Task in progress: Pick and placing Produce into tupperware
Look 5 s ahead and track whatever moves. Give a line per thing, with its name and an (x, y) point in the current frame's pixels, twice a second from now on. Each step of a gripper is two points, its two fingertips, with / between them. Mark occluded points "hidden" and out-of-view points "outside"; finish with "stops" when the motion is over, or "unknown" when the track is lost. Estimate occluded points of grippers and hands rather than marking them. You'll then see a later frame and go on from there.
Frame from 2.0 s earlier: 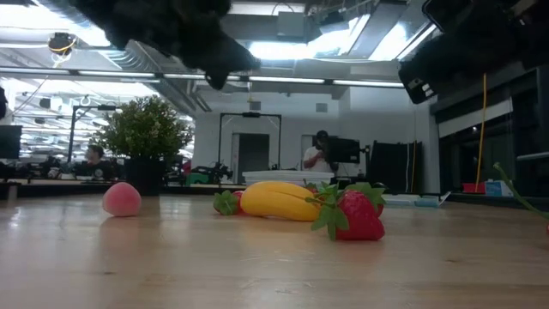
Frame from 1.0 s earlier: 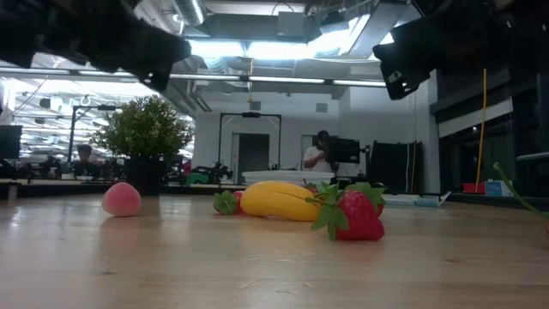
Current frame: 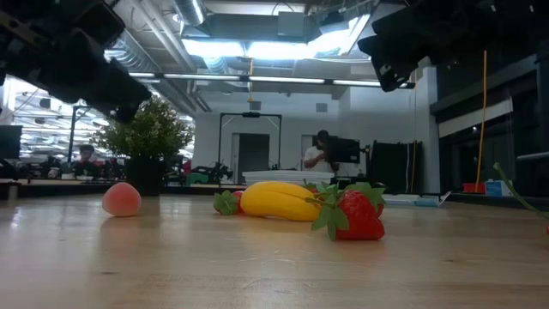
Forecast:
pink peach: (122, 200) (122, 200) (122, 200) (122, 200) (122, 200) (122, 200) (147, 199) (155, 198) (157, 199) (160, 200) (161, 200)
robot's left gripper: (150, 100)/(145, 97) (164, 97)/(147, 85) (160, 93)/(147, 81) (158, 96)/(145, 85) (141, 139)/(124, 132) (125, 172)/(105, 168) (124, 200)/(105, 201) (139, 195)/(124, 195) (151, 192)/(138, 192) (153, 213)/(139, 216) (161, 211)/(146, 211)
robot's right gripper: (375, 29)/(361, 45) (375, 31)/(361, 47) (376, 35)/(362, 50) (380, 47)/(365, 61) stops

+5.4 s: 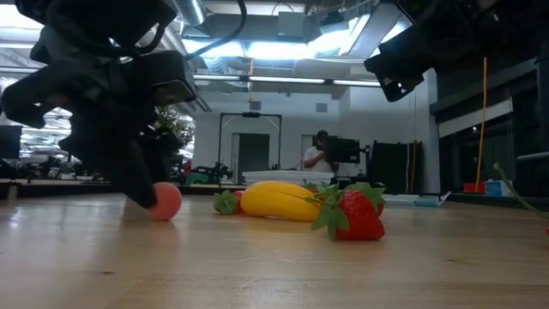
pink peach: (162, 201) (165, 201) (162, 187) (163, 122) (165, 87) (166, 56) (168, 39) (182, 58) (196, 73) (217, 92) (245, 121)
robot's left gripper: (168, 205)/(151, 204) (166, 205)/(159, 204) (155, 203)/(151, 202) (165, 106)/(161, 103) (169, 55)/(166, 52) (171, 55)/(168, 52) (172, 44)/(169, 40) (189, 67)/(188, 65) (196, 73)/(196, 71) (225, 98)/(225, 96) (262, 128)/(262, 127)

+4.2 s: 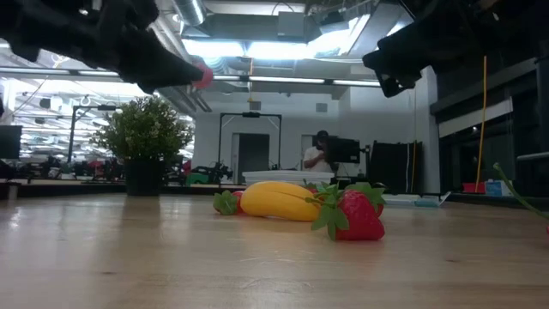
pink peach: (200, 76) (228, 104) (257, 132) (279, 155) (277, 159) (275, 163) hidden hidden hidden hidden hidden
robot's left gripper: (204, 81)/(204, 79) (243, 107)/(243, 105) (273, 134)/(273, 133) (278, 160)/(279, 160) (269, 171)/(270, 170) (271, 169)/(273, 168) (273, 164)/(276, 162) (281, 135)/(283, 129) (280, 54)/(279, 47) (239, 33)/(235, 26) (174, 21)/(168, 16)
robot's right gripper: (380, 46)/(365, 60) (379, 44)/(364, 58) (379, 45)/(364, 58) (379, 46)/(365, 60) (380, 47)/(365, 61) (381, 50)/(366, 63) (381, 50)/(366, 64) (381, 51)/(366, 64) (379, 46)/(365, 61) (372, 22)/(358, 37) outside/(359, 15)

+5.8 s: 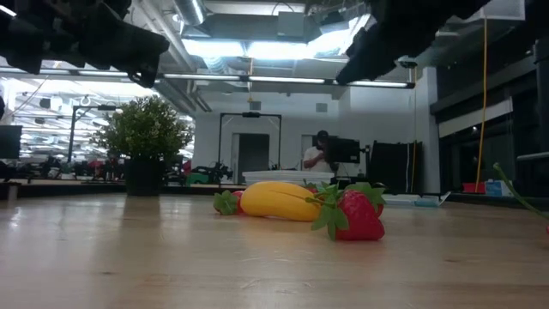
green cucumber: hidden hidden hidden hidden hidden hidden hidden (311, 146) (315, 84) (347, 73) (381, 53)
robot's left gripper: (167, 45)/(165, 43) (166, 44)/(165, 44) (165, 55)/(162, 52) (166, 56)/(161, 51) (167, 57)/(159, 50) (167, 56)/(160, 51) (166, 55)/(161, 52) (165, 56)/(162, 54) (164, 58)/(161, 56) stops
robot's right gripper: (351, 76)/(342, 85) (317, 138)/(313, 140) (317, 152)/(312, 153) (319, 183)/(314, 180) (327, 217)/(320, 212) (322, 213)/(321, 212) (324, 207)/(323, 206) (312, 146)/(312, 150) (322, 91)/(321, 99) (346, 77)/(343, 87) (388, 52)/(375, 66)

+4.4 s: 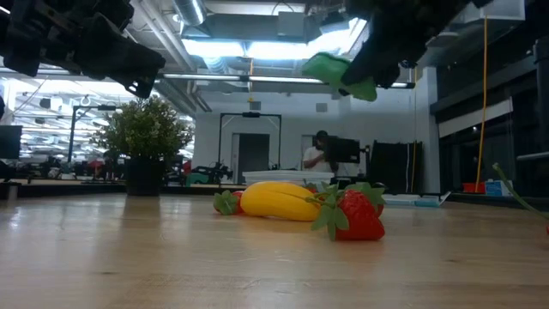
green cucumber: (341, 76) (374, 57) (395, 55) (378, 76) (354, 98) (331, 119) (306, 134) (281, 149) (276, 161) (275, 167) (275, 169)
robot's right gripper: (344, 81)/(342, 91) (373, 55)/(364, 68) (405, 54)/(389, 67) (369, 81)/(366, 90) (358, 95)/(358, 103) (328, 121)/(330, 126) (285, 147)/(289, 150) (276, 154)/(280, 157) (274, 171)/(279, 174) stops

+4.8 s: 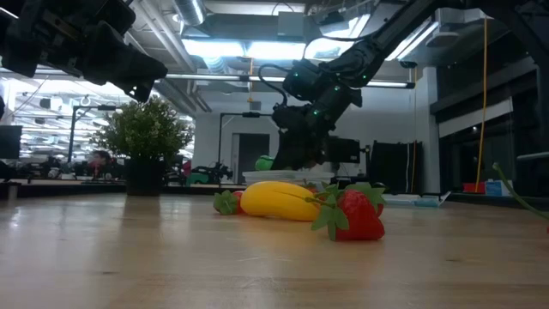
robot's left gripper: (165, 72)/(163, 69) (165, 71)/(163, 69) (165, 71)/(163, 69) (166, 72)/(163, 69) (166, 72)/(163, 69) (165, 72)/(163, 69) (166, 69)/(164, 67) (167, 59)/(165, 56) (203, 84)/(202, 83) (252, 91)/(245, 88) (270, 143)/(257, 146)
robot's right gripper: (273, 171)/(278, 175) (274, 178)/(279, 181) (274, 179)/(279, 182) (271, 176)/(276, 180) (265, 161)/(268, 164) (263, 125)/(264, 127) (301, 66)/(301, 66) (342, 48)/(342, 49) (375, 23)/(373, 25) outside outside

